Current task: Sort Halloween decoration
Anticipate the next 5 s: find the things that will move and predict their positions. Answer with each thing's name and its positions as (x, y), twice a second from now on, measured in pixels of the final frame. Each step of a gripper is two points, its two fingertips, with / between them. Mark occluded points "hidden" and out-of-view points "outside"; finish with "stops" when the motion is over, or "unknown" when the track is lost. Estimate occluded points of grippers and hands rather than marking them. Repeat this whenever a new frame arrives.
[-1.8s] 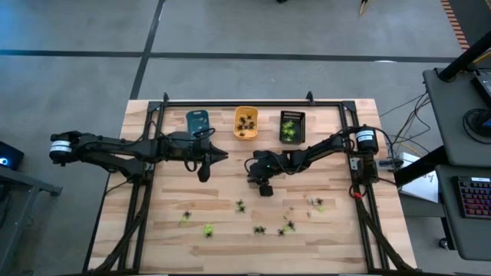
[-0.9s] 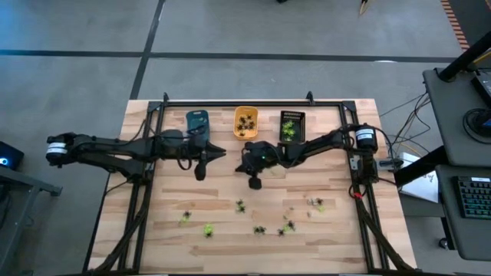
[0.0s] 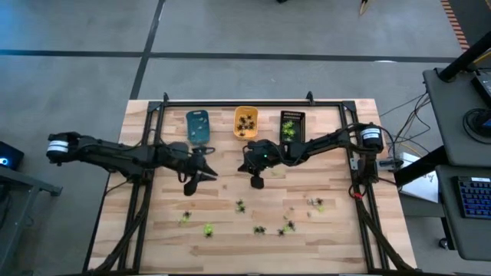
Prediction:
robot's left gripper: (217, 176)/(216, 180) (221, 178)/(221, 187) (227, 181)/(226, 189) (227, 183)/(227, 187) (227, 186)/(227, 186) (226, 173)/(226, 173) (201, 127)/(201, 127) (194, 117)/(198, 119) (201, 121)/(205, 125) (215, 130)/(217, 134) (218, 131)/(220, 136)
robot's right gripper: (238, 170)/(238, 170) (242, 174)/(242, 174) (243, 175)/(243, 175) (242, 175)/(242, 174) (242, 175)/(242, 175) (241, 174)/(241, 174) (241, 174)/(241, 174) (241, 174)/(241, 174) (246, 175)/(246, 175) (266, 186)/(266, 186) (307, 199)/(307, 199)

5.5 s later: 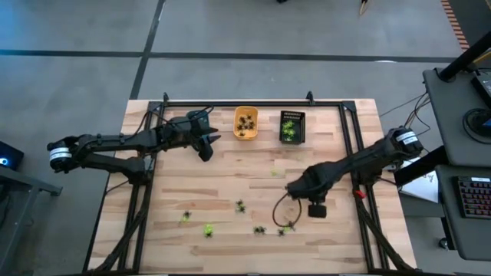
small translucent grey skull: hidden hidden hidden hidden hidden hidden hidden hidden (209, 137) (199, 130) (194, 131)
robot's left gripper: (218, 131)/(220, 136) (218, 131)/(220, 136) (218, 131)/(220, 136) (218, 131)/(220, 136) (218, 131)/(220, 136) (218, 131)/(220, 136) (219, 130)/(221, 135) (215, 125)/(217, 130) (199, 121)/(200, 127) (194, 122)/(196, 128) (195, 124)/(197, 129)
robot's right gripper: (316, 198)/(316, 198) (310, 200)/(309, 195) (308, 202)/(307, 197) (310, 204)/(310, 199) (309, 205)/(308, 201) (307, 203)/(307, 202) (293, 197)/(293, 196) (243, 167)/(243, 167) (212, 141)/(212, 141) (199, 128)/(199, 128) (197, 132)/(198, 129)

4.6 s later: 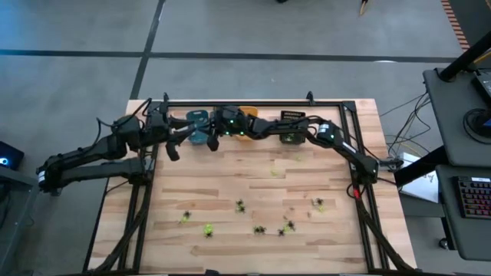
robot's left gripper: (195, 123)/(196, 128) (195, 124)/(197, 130) (199, 134)/(200, 140) (214, 158)/(213, 163) (228, 183)/(227, 189) (235, 199)/(234, 204) (238, 202)/(236, 207) (238, 196)/(236, 201) (237, 197)/(235, 203) (237, 198)/(234, 205) (237, 201)/(235, 207)
robot's right gripper: (198, 128)/(198, 128) (197, 133)/(198, 129) (206, 161)/(206, 157) (231, 185)/(230, 181) (255, 207)/(254, 203) (282, 224)/(282, 221) (278, 210)/(278, 208) (261, 195)/(261, 193) (259, 198)/(259, 196) stops

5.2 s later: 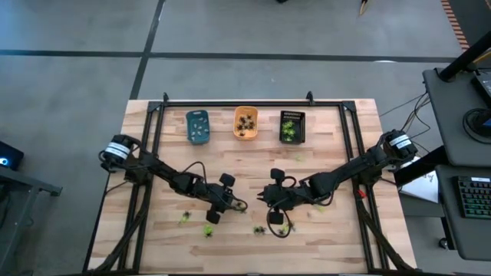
robot's right gripper: (258, 198)/(258, 196) (258, 198)/(258, 196) (257, 198)/(257, 196) (253, 197)/(253, 195) (246, 194)/(246, 193) (247, 200)/(248, 199) (246, 202)/(250, 198) (243, 198)/(247, 195) (241, 199)/(245, 196) stops

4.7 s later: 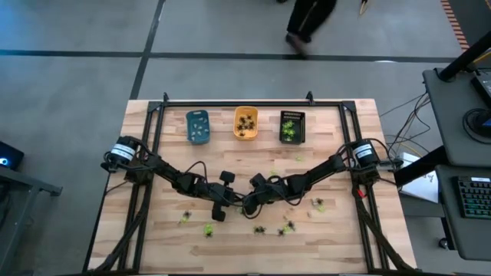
black toy spider: (240, 202) (240, 202) (242, 199) (239, 185) hidden hidden hidden (247, 126) stops
robot's left gripper: (240, 200)/(240, 200) (240, 199)/(240, 201) (234, 196)/(233, 199) (227, 187)/(226, 191) (222, 178)/(222, 182) (222, 174)/(222, 179) (221, 175)/(221, 179) (204, 183)/(205, 186) (194, 200)/(195, 203) (185, 207)/(187, 210) (184, 206)/(188, 210)
robot's right gripper: (243, 198)/(243, 198) (243, 197)/(243, 197) (242, 195)/(242, 195) (239, 180)/(239, 180) (245, 129)/(245, 129) (249, 114)/(249, 114) (245, 116)/(247, 114) (240, 130)/(241, 128) (241, 153)/(242, 151) (241, 161)/(242, 159) (241, 161)/(241, 159)

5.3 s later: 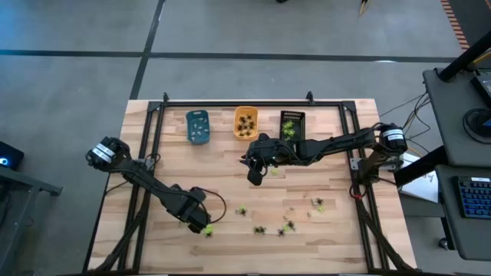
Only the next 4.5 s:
robot's left gripper: (185, 206)/(189, 212) (186, 209)/(190, 215) (188, 211)/(190, 214) (193, 208)/(194, 210) (194, 209)/(194, 209) (197, 206)/(197, 206) (194, 210)/(194, 210) (191, 211)/(191, 211) (183, 214)/(183, 214) (183, 207)/(183, 207)
robot's right gripper: (241, 161)/(241, 159) (241, 161)/(241, 159) (241, 161)/(241, 159) (241, 161)/(241, 159) (241, 161)/(241, 159) (241, 161)/(242, 159) (241, 161)/(242, 159) (241, 161)/(241, 159) (239, 162)/(239, 159) (228, 181)/(229, 179)

